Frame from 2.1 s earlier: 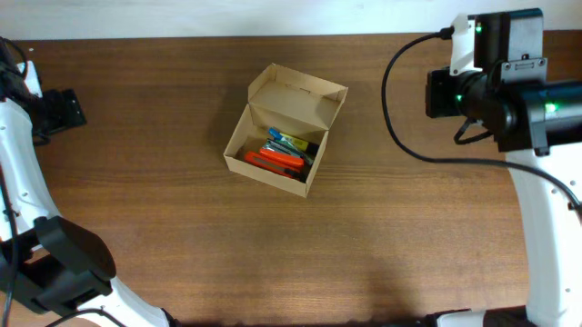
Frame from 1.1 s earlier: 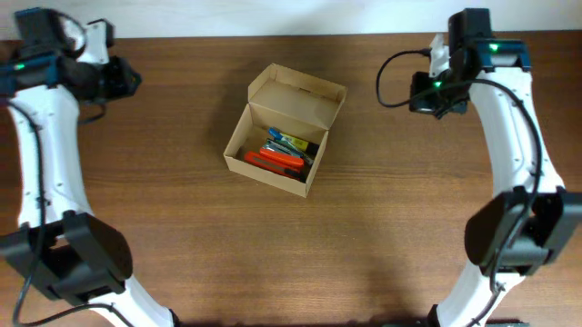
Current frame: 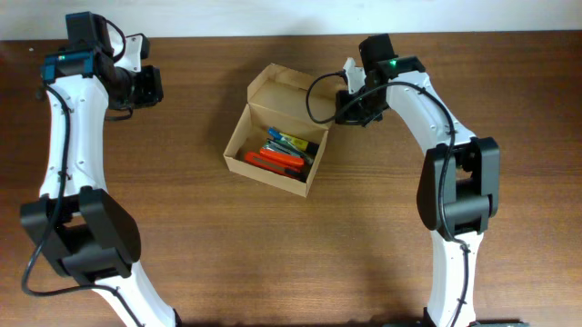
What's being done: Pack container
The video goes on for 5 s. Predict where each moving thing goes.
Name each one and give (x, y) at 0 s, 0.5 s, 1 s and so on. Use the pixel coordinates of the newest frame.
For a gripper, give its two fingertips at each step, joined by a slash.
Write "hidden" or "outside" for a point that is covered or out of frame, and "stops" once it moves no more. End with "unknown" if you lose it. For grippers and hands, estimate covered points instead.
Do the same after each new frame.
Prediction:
cardboard box with hinged lid: (285, 133) (276, 131) (272, 132) (272, 132) (272, 132) (272, 132) (272, 132) (272, 132) (272, 132) (273, 128) (274, 123)
robot's left gripper: (163, 96)/(163, 96) (178, 91)/(178, 91) (196, 90)/(196, 90) (209, 104)/(209, 104) (217, 100)/(217, 100) (220, 102)/(220, 102) (219, 101)/(219, 101) (227, 103)/(227, 103) (245, 112)/(245, 112) (243, 87)/(243, 87) (242, 70)/(242, 70)
robot's right gripper: (336, 120)/(336, 120) (319, 127)/(319, 127) (331, 124)/(331, 124) (330, 111)/(330, 111) (333, 98)/(333, 98) (330, 114)/(330, 114) (328, 107)/(328, 107) (325, 112)/(325, 112) (320, 113)/(320, 113) (316, 107)/(316, 107) (312, 97)/(312, 97)

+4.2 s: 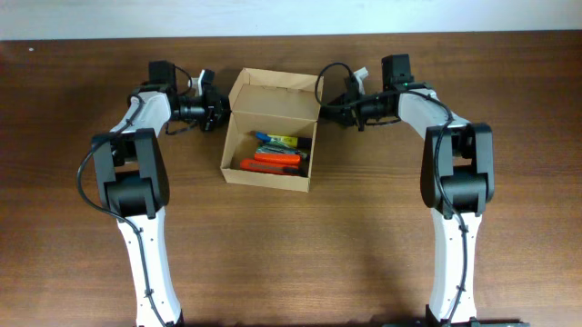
cardboard box with hinged lid: (272, 132) (273, 126) (275, 122) (280, 125) (277, 134) (275, 151) (275, 159) stops
robot's left gripper: (245, 108)/(245, 108) (242, 79)/(242, 79) (246, 60)/(246, 60) (242, 73)/(242, 73) (251, 77)/(251, 77) (261, 78)/(261, 78) (246, 84)/(246, 84) (218, 74)/(218, 74) (229, 114)/(229, 114) (206, 150)/(206, 150) (222, 150)/(222, 150)
robot's right gripper: (318, 112)/(318, 112) (313, 106)/(313, 106) (312, 91)/(312, 91) (309, 76)/(309, 76) (311, 102)/(311, 102) (322, 109)/(322, 109) (320, 126)/(320, 126) (333, 130)/(333, 130) (343, 141)/(343, 141) (326, 163)/(326, 163) (318, 164)/(318, 164)

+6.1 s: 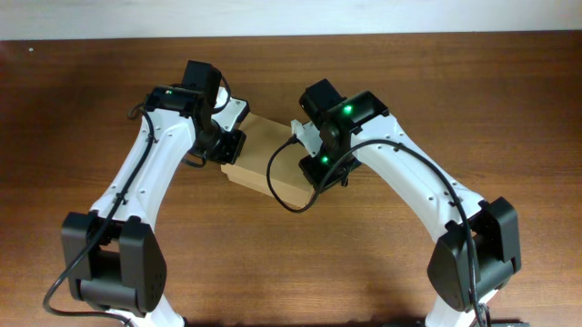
cardboard box with hinged lid: (275, 160) (275, 160) (275, 160) (275, 160) (275, 160) (275, 160) (288, 163) (295, 164) stops
robot's left gripper: (234, 157)/(234, 157) (234, 162)/(234, 162) (234, 162)/(234, 162) (229, 133)/(229, 133) (218, 139)/(218, 139) (220, 153)/(220, 153) (240, 160)/(240, 160) (251, 163)/(251, 163) (250, 163)/(250, 163) (245, 160)/(245, 160) (219, 154)/(219, 154)
robot's right gripper: (315, 184)/(315, 184) (306, 191)/(306, 191) (305, 199)/(305, 199) (306, 169)/(306, 169) (360, 136)/(360, 136) (393, 122)/(393, 122) (395, 121)/(395, 121) (393, 131)/(393, 131) (374, 168)/(374, 168) (358, 161)/(358, 161) (348, 150)/(348, 150)

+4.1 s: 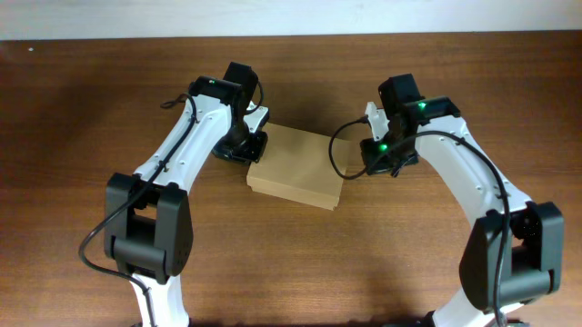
robot's left gripper: (250, 163)/(250, 163) (241, 158)/(241, 158) (218, 154)/(218, 154) (216, 154)/(216, 154) (207, 125)/(207, 125) (164, 77)/(164, 77) (101, 64)/(136, 64) (89, 64)/(148, 64) stops
robot's right gripper: (370, 166)/(370, 166) (357, 160)/(357, 160) (345, 148)/(345, 148) (331, 140)/(331, 140) (355, 133)/(355, 133) (410, 101)/(423, 99) (420, 85)/(470, 79) (420, 94)/(470, 89) (420, 97)/(470, 91) (420, 97)/(469, 92) (439, 34)/(499, 24)

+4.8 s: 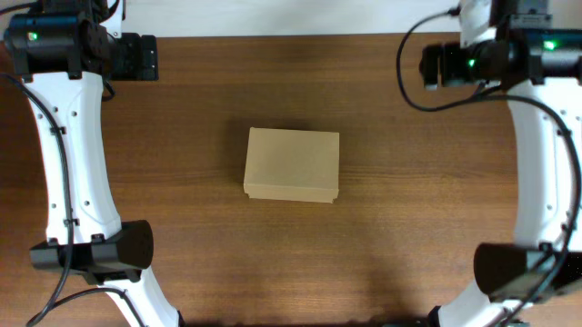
robot's left gripper: (89, 65)/(148, 65) (89, 65)/(148, 65) (89, 65)/(148, 65) (89, 65)/(148, 65) (89, 65)/(148, 65) (89, 65)/(148, 65) (89, 65)/(148, 65) (87, 64)/(146, 64) (69, 42)/(137, 40) (117, 151)/(171, 146) (128, 192)/(180, 186)
robot's right gripper: (422, 63)/(472, 56) (464, 43)/(537, 29) (433, 167)/(495, 154) (411, 198)/(466, 186) (401, 199)/(450, 187) (398, 202)/(446, 190) stops

